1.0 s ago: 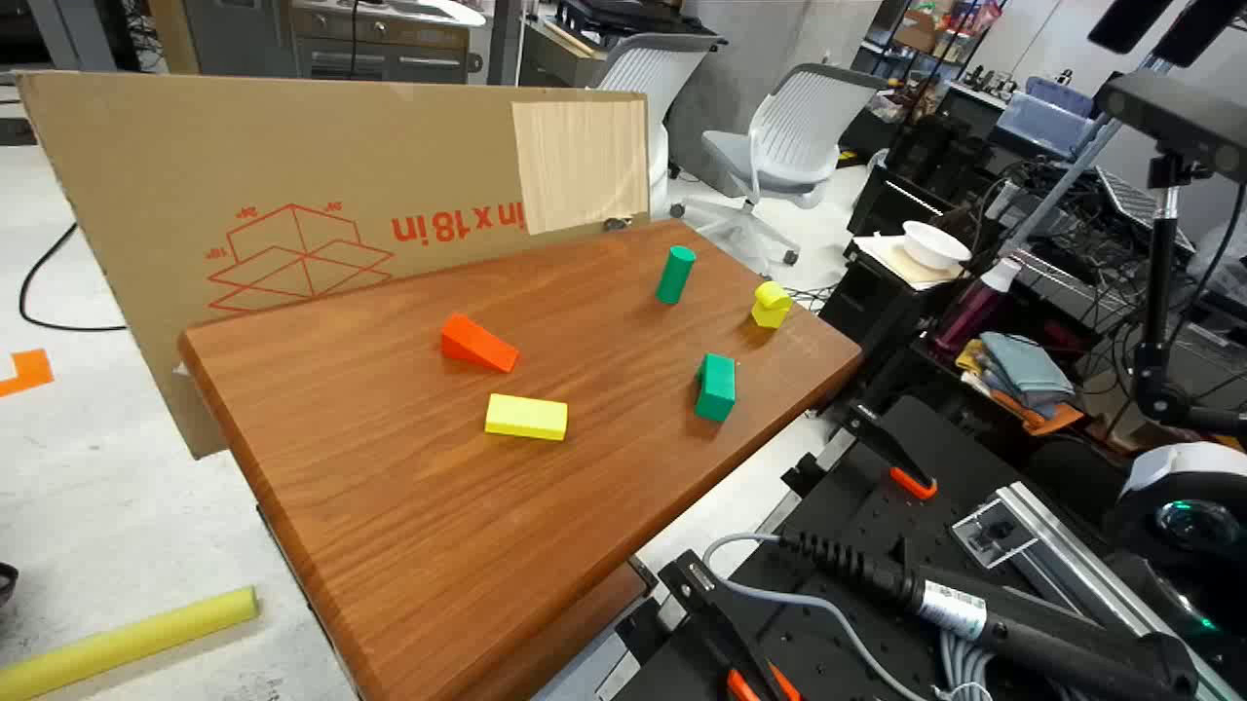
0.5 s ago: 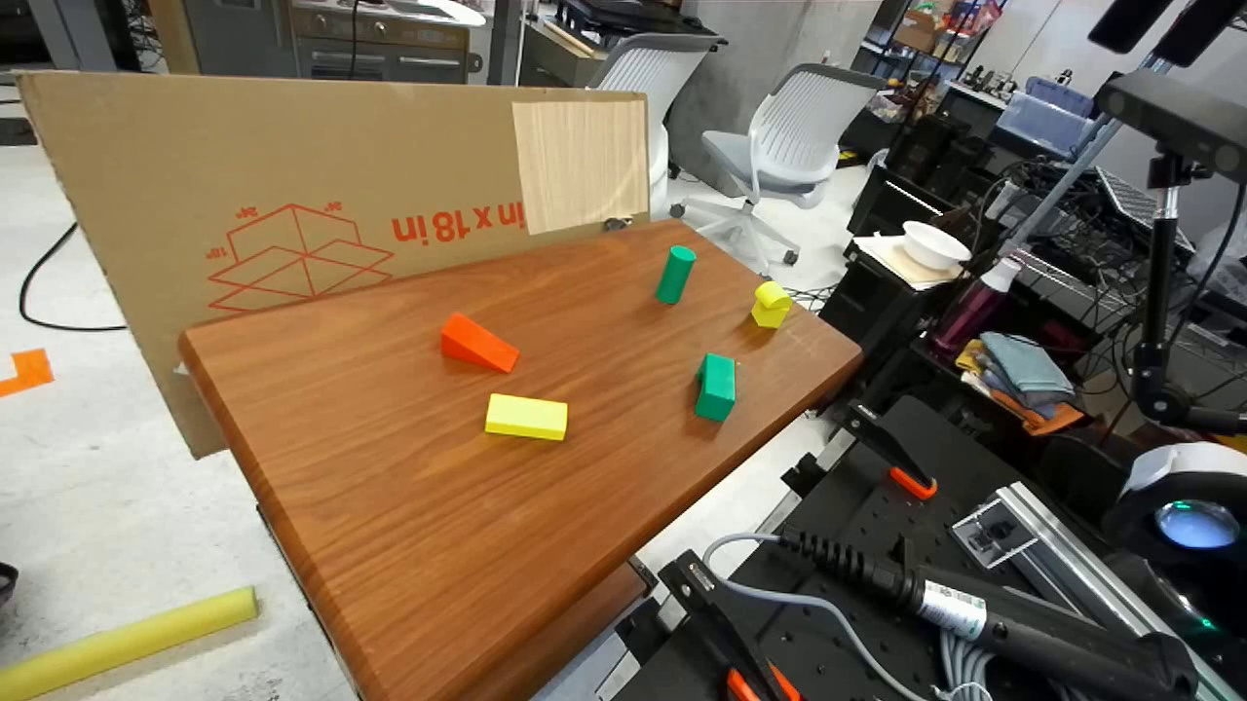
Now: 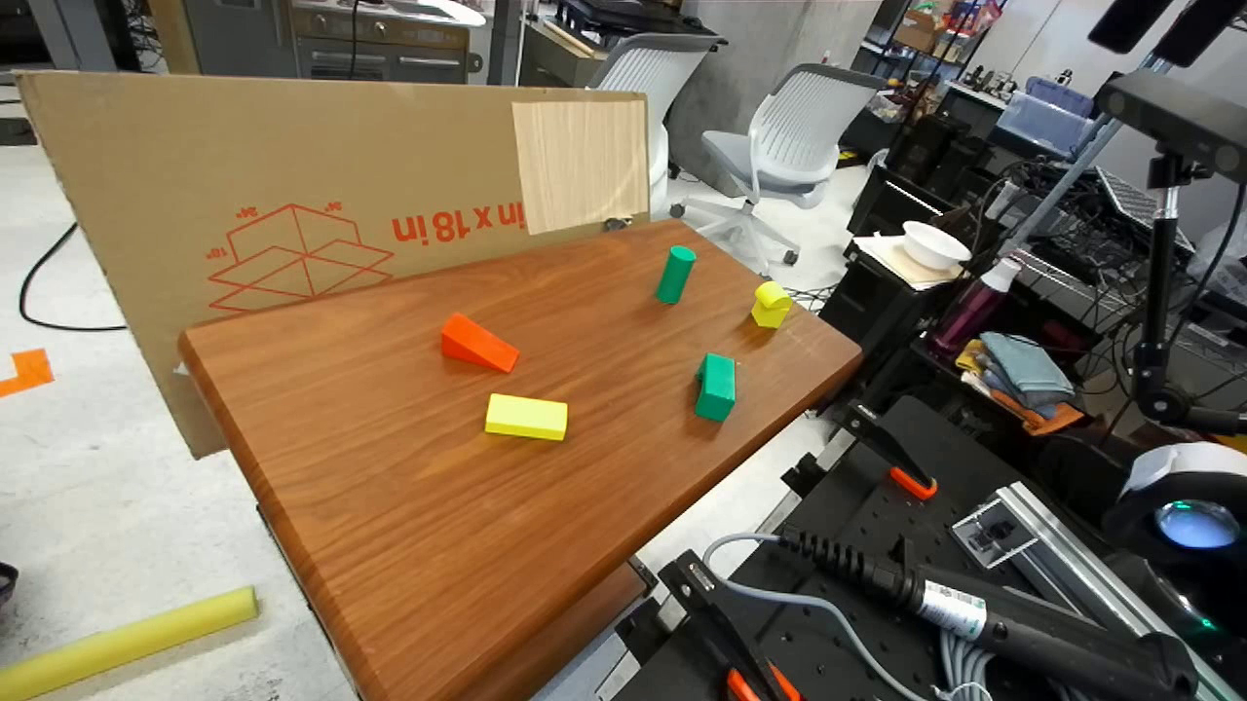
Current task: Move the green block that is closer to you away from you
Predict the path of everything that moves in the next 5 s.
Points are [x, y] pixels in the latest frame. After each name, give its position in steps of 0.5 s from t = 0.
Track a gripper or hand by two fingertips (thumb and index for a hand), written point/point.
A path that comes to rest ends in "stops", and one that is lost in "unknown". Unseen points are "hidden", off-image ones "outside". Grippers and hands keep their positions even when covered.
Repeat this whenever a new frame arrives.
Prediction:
green arch block: [715, 388] [715, 388] [715, 388] [715, 388] [715, 388] [715, 388] [715, 388] [715, 388] [716, 387] [714, 376] [706, 355]
operator's hand: outside outside outside [1243, 350]/[1241, 383] [1243, 347]/[1245, 373] [1241, 354]/[1245, 374] outside outside outside outside [1222, 302]/[1196, 325]
gripper: [1171, 58]/[1112, 48] [1070, 115]/[1024, 112] [914, 268]/[893, 308] [845, 318]/[853, 374] [789, 320]/[820, 379] [744, 296]/[794, 354] [719, 319]/[790, 369] [694, 355]/[781, 386] [690, 386]/[747, 389] [693, 377]/[724, 376] [693, 357]/[724, 363]

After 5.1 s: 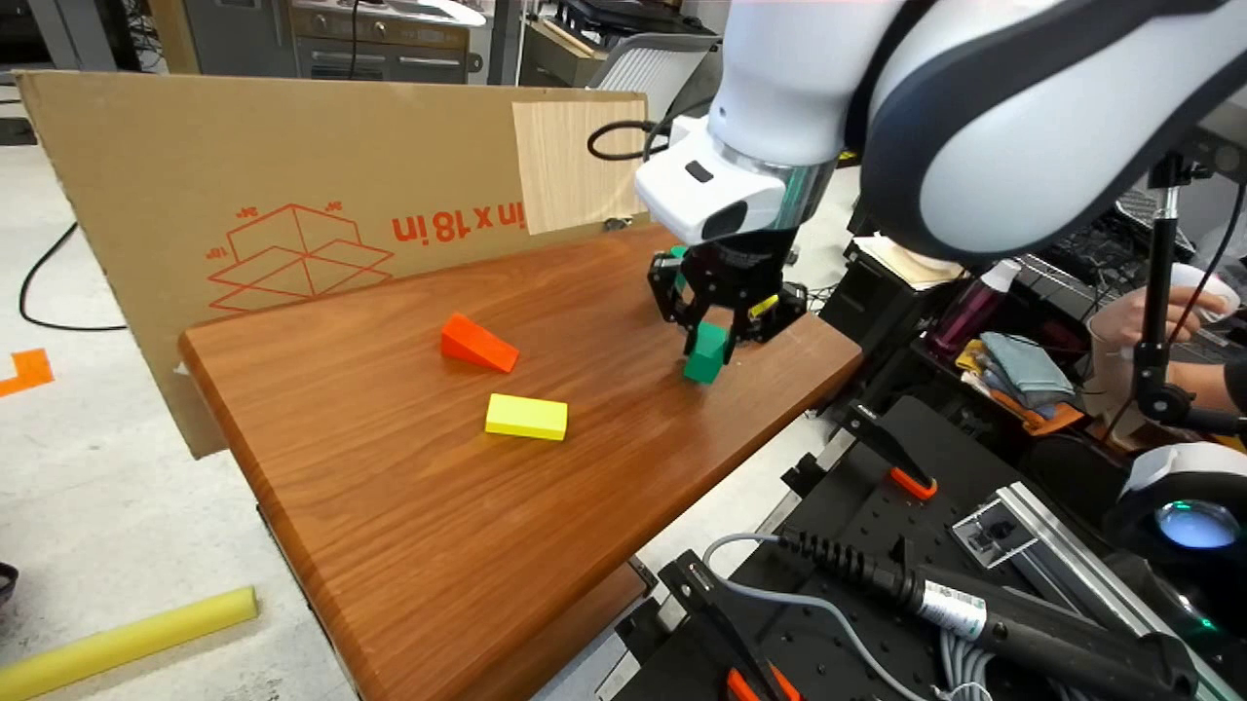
green arch block: [705, 352] [661, 292] [625, 301] [610, 311] stops
operator's hand: [1222, 302]/[1196, 325] [1132, 305]/[1110, 327] [1112, 295]/[1095, 320] [1145, 281]/[1126, 310] [1192, 265]/[1169, 301] outside outside outside outside outside outside
gripper: [690, 347]/[721, 354] [652, 277]/[682, 286] [615, 292]/[641, 301] [598, 311]/[622, 320] [585, 297]/[632, 316] [595, 277]/[655, 308] [703, 255]/[751, 291] [815, 285]/[848, 327] [858, 321]/[861, 354] [850, 242]/[813, 237] [883, 156]/[817, 146]

